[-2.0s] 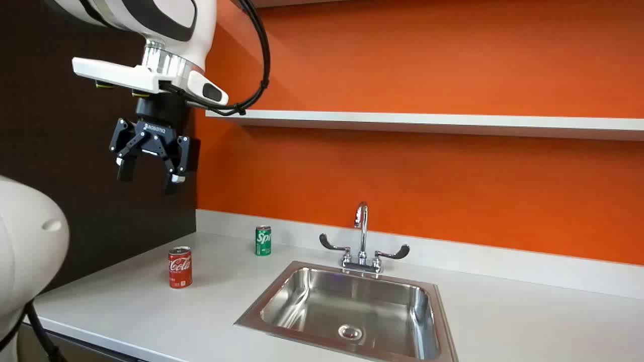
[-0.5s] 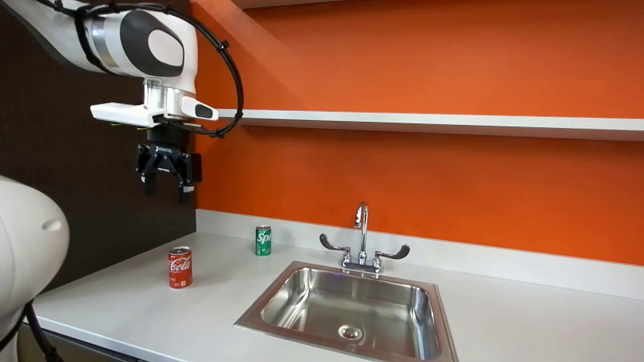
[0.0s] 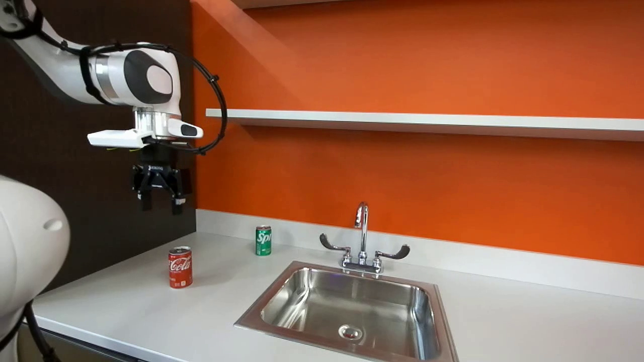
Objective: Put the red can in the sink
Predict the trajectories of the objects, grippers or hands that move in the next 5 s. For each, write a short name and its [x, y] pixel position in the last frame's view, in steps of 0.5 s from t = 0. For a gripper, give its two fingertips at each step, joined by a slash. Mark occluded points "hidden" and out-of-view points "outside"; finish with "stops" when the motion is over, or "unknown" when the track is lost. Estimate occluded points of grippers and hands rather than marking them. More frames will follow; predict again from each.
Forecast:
red Coca-Cola can: [180, 267] [180, 267] [180, 267] [180, 267] [180, 267] [180, 267] [180, 267] [180, 267] [180, 267] [181, 261] [195, 250]
gripper: [179, 213]/[149, 209] [178, 226]/[148, 223] [177, 241]/[148, 236] [183, 249]/[156, 244] [189, 253]/[163, 247] [191, 256]/[165, 250] [191, 259]/[166, 253] [192, 262]/[167, 255] [189, 264]/[172, 260] [190, 261]/[174, 257] [192, 242]/[175, 238]

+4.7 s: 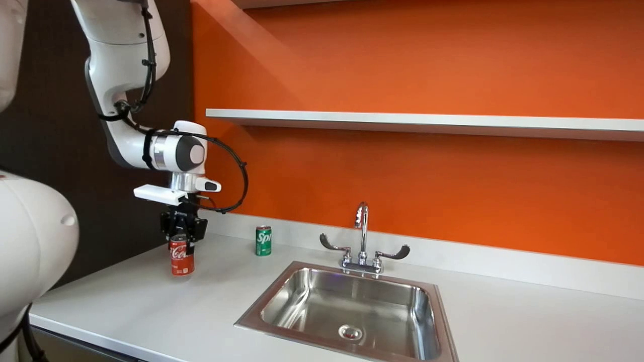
red Coca-Cola can: [182, 255] [207, 246] [231, 236] [275, 247] [295, 275] [300, 297] [305, 307] [310, 316] [313, 320] stops
gripper: [191, 252]/[174, 248] [197, 237]/[180, 233] [235, 232]/[221, 227] [281, 246]/[269, 237] [301, 276]/[291, 264] [305, 301]/[295, 288] [311, 315]/[301, 302] [316, 324]/[305, 311] [317, 326]/[307, 312] [322, 324]/[306, 305] [324, 308]/[307, 290]

